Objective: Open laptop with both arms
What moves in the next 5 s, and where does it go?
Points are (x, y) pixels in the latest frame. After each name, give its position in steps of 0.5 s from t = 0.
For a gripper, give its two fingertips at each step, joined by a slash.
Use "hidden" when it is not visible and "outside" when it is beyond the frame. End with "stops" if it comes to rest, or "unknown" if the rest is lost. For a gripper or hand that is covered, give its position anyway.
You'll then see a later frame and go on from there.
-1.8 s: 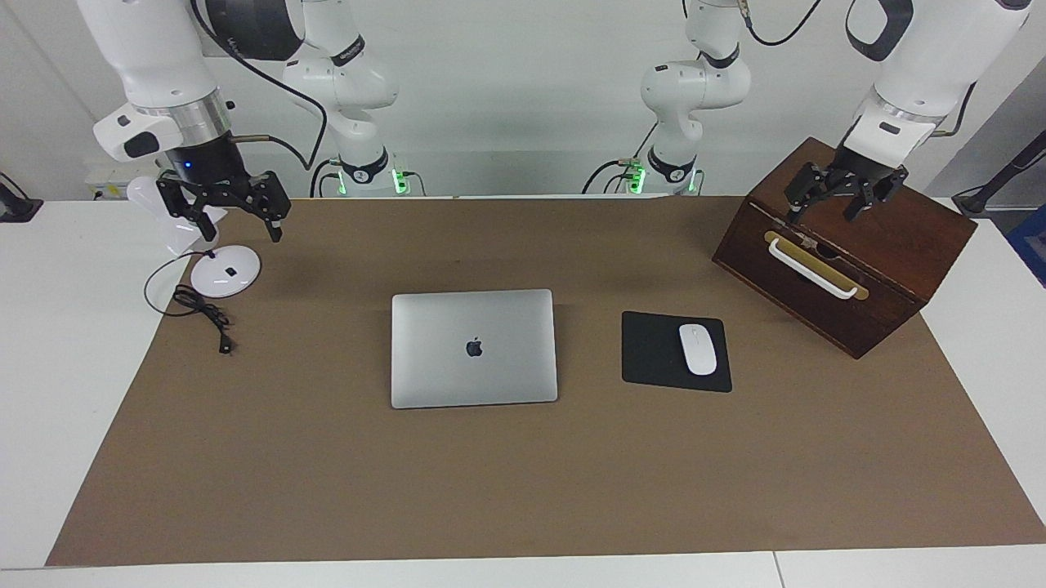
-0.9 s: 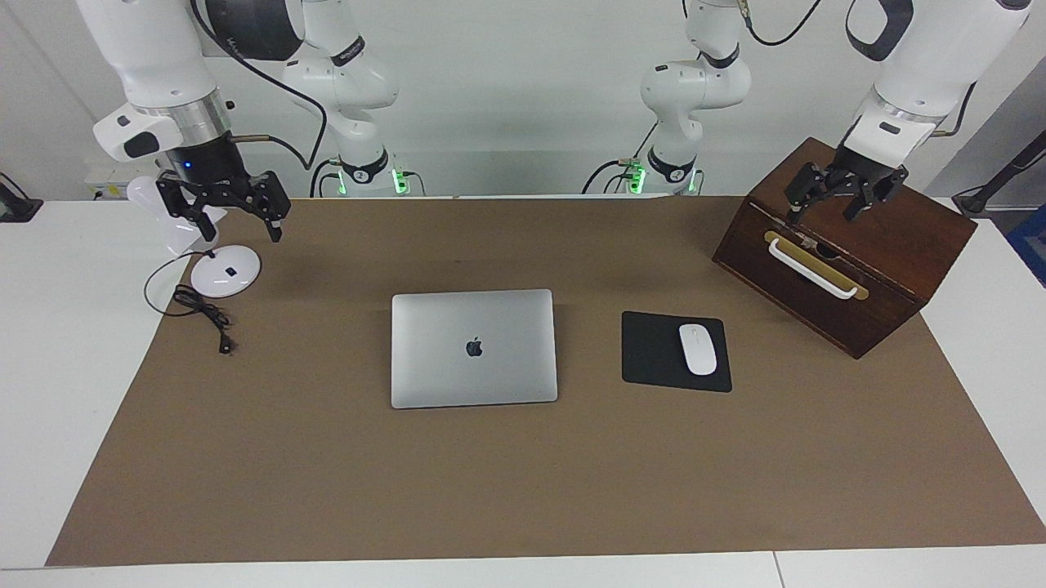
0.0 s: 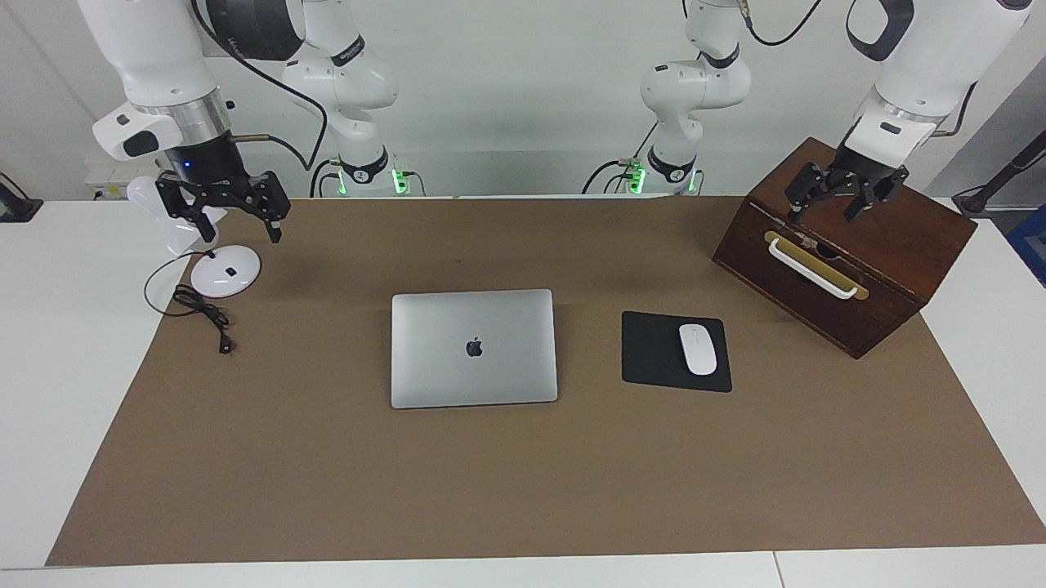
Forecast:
robot's left gripper: (795, 219)/(847, 216) (801, 219)/(852, 216) (805, 218)/(855, 215) (805, 218)/(856, 215) (822, 223)/(832, 223) (825, 225)/(826, 225) (797, 245)/(798, 245) (759, 255)/(760, 255) (721, 262)/(722, 262) (687, 268)/(687, 269) (633, 278)/(634, 278)
robot's right gripper: (212, 238)/(274, 239) (212, 238)/(274, 240) (212, 238)/(273, 240) (212, 244)/(274, 246) (262, 277)/(313, 277) (316, 295)/(358, 295) (391, 282)/(421, 282) (418, 271)/(436, 276) (427, 283)/(442, 289) (426, 296)/(442, 303) (423, 302)/(440, 310)

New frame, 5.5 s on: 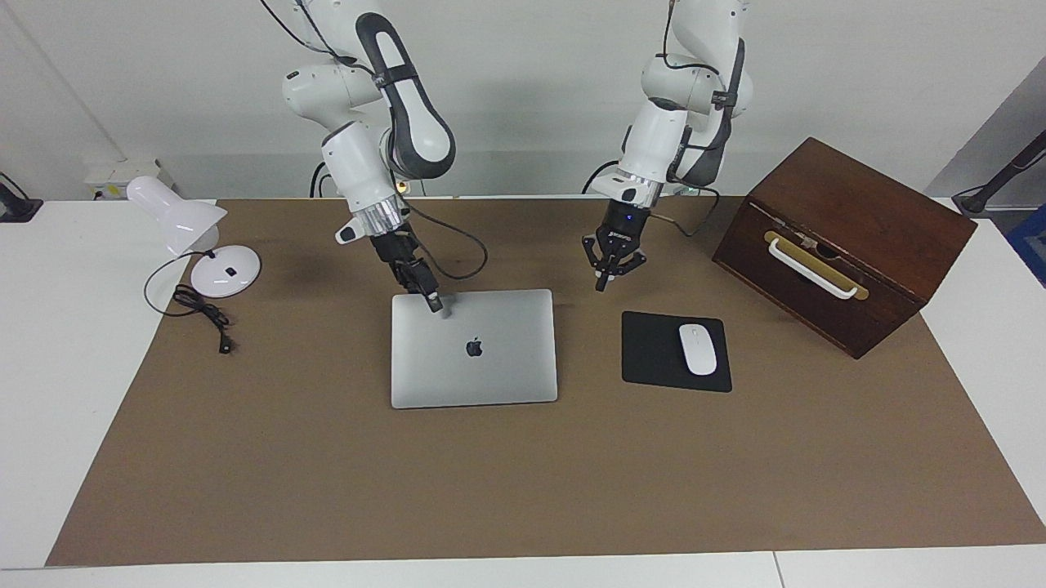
robot's left gripper: (592, 292)/(593, 292) (561, 291)/(561, 291) (549, 294)/(549, 294) (539, 309)/(540, 309) stops
robot's right gripper: (420, 303)/(437, 310) (420, 303)/(437, 310) (420, 304)/(437, 311) (420, 304)/(437, 311) (420, 304)/(437, 311) (414, 307)/(430, 315) (417, 310)/(434, 316) (420, 312)/(437, 317) (420, 314)/(437, 317) (414, 324)/(427, 325) (396, 341)/(405, 341)

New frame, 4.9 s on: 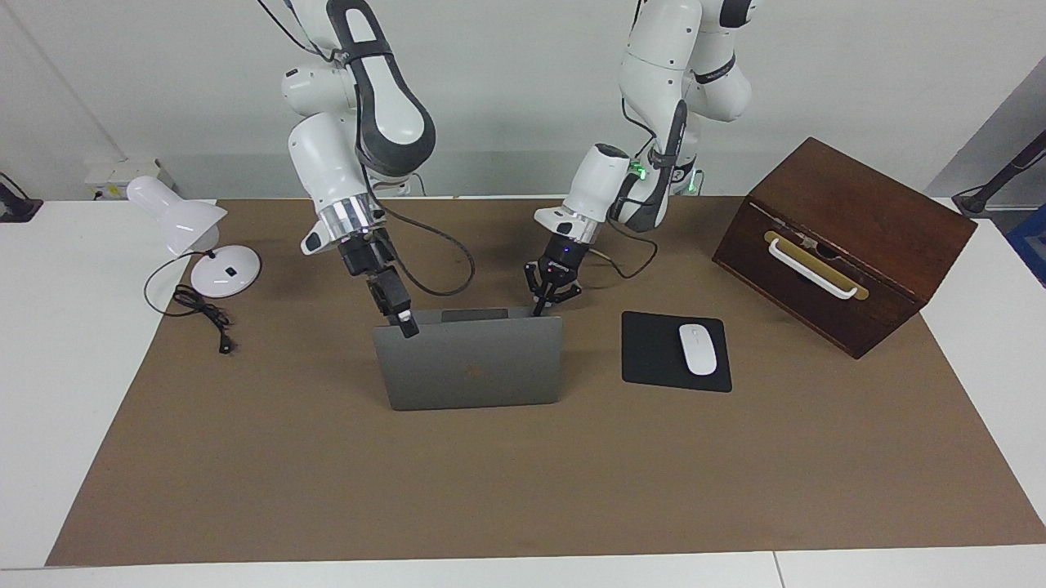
robot's left gripper: (536, 316)/(536, 316) (536, 316)/(536, 316) (536, 316)/(536, 316) (536, 316)/(536, 316) (536, 316)/(536, 316) (536, 316)/(537, 317) (545, 324)/(545, 324) (543, 321)/(544, 321) (558, 311)/(558, 312) (570, 302)/(570, 302) (631, 289)/(631, 289)
robot's right gripper: (401, 336)/(411, 337) (380, 353)/(384, 354) (375, 368)/(378, 372) (373, 379)/(376, 384) (392, 376)/(398, 379) (414, 362)/(424, 364) (399, 353)/(420, 355) (362, 352)/(393, 353) (335, 345)/(373, 345) (303, 325)/(346, 324) (271, 274)/(318, 273)

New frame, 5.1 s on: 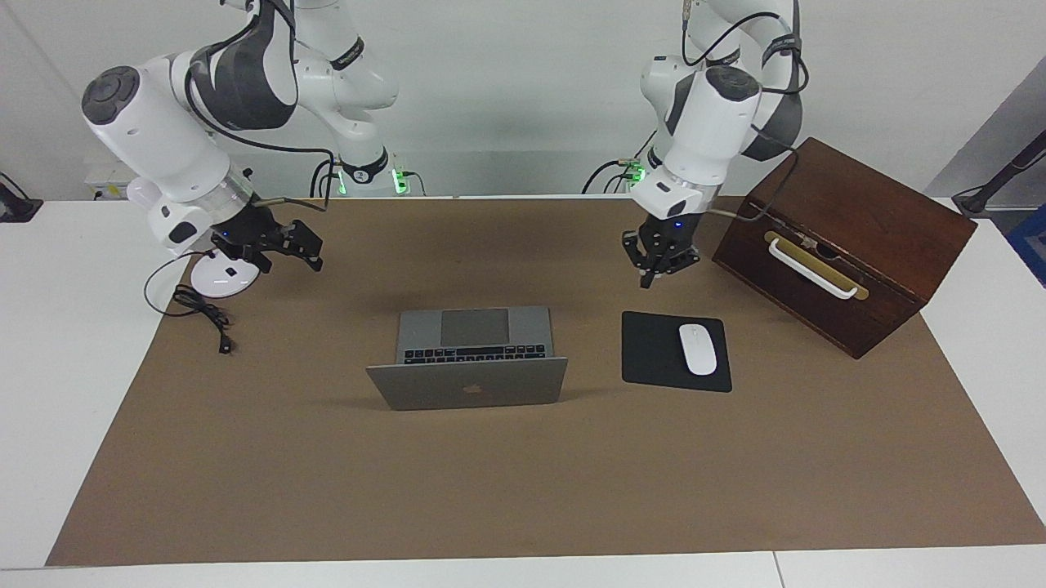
robot's left gripper: (644, 285)/(644, 285) (720, 258)/(741, 261) (753, 240)/(804, 243) (785, 212)/(838, 211) (803, 177)/(855, 175) (812, 195)/(863, 191) (802, 216)/(852, 212) stops
robot's right gripper: (270, 269)/(317, 268) (264, 229)/(314, 228) (273, 197)/(326, 196) (274, 213)/(331, 211) (269, 219)/(325, 217) (269, 231)/(324, 229) (267, 224)/(323, 223) (244, 212)/(303, 213) (242, 212)/(301, 214) (228, 210)/(289, 215) (226, 210)/(286, 215)

